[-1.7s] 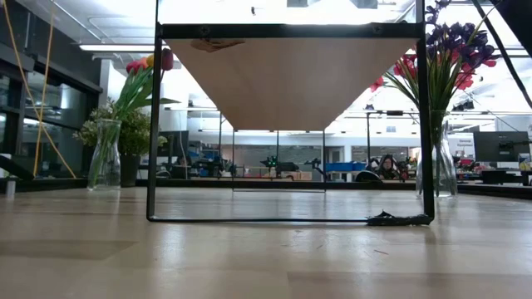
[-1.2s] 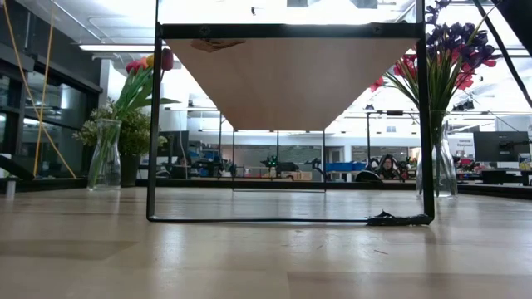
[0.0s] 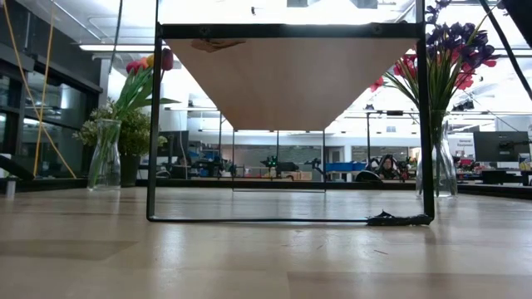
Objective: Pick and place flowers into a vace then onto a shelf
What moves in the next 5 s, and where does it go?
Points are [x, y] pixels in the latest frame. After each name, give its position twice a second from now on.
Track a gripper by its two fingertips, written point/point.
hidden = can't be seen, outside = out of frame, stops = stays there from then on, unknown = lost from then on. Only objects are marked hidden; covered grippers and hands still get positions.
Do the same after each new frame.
pink tulip with green stem: [120, 12] [129, 16] [128, 25] [125, 35] [122, 46] [117, 58] [115, 68] [115, 76] [119, 91] [122, 103] [122, 102]
robot's left gripper: outside outside outside [133, 0]/[133, 0] [127, 13]/[127, 12] [124, 23]/[124, 23] [123, 30]/[123, 29] [119, 48]/[119, 48] [112, 58]/[123, 52] [107, 59]/[122, 53] [103, 48]/[116, 42]

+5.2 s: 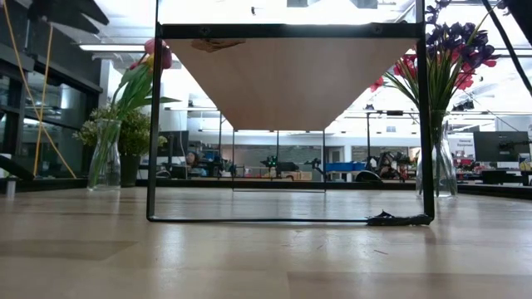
robot's left gripper: [99, 34]/[109, 25] [96, 29]/[103, 17] [95, 30]/[102, 18] [95, 31]/[102, 17] [95, 31]/[103, 17] [94, 31]/[103, 16] [94, 31]/[103, 16] [94, 31]/[103, 16] [89, 36]/[98, 21] stops
robot's right gripper: outside outside outside outside outside outside [512, 25]/[509, 43] outside outside [527, 48]/[526, 74] outside/[530, 68]

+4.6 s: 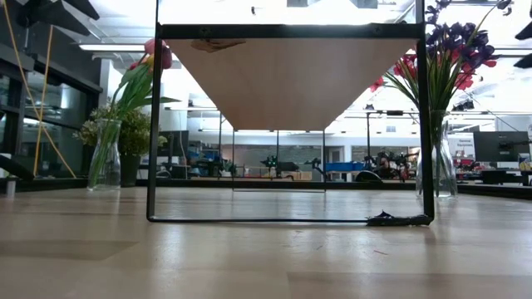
robot's right gripper: [519, 39]/[516, 65] outside outside/[530, 34] outside outside outside outside/[525, 2] [511, 28]/[516, 54] [508, 52]/[514, 79] [502, 46]/[506, 73] [500, 64]/[507, 84]

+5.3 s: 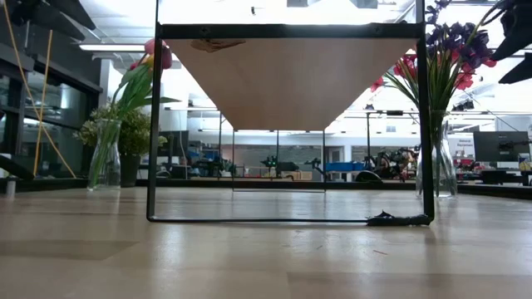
robot's left gripper: [84, 40]/[95, 30] [81, 42]/[92, 33] stops
robot's right gripper: [491, 62]/[498, 82] [494, 70]/[501, 91] [505, 67]/[508, 90] [505, 20]/[505, 45] outside/[501, 5] outside outside outside outside outside outside

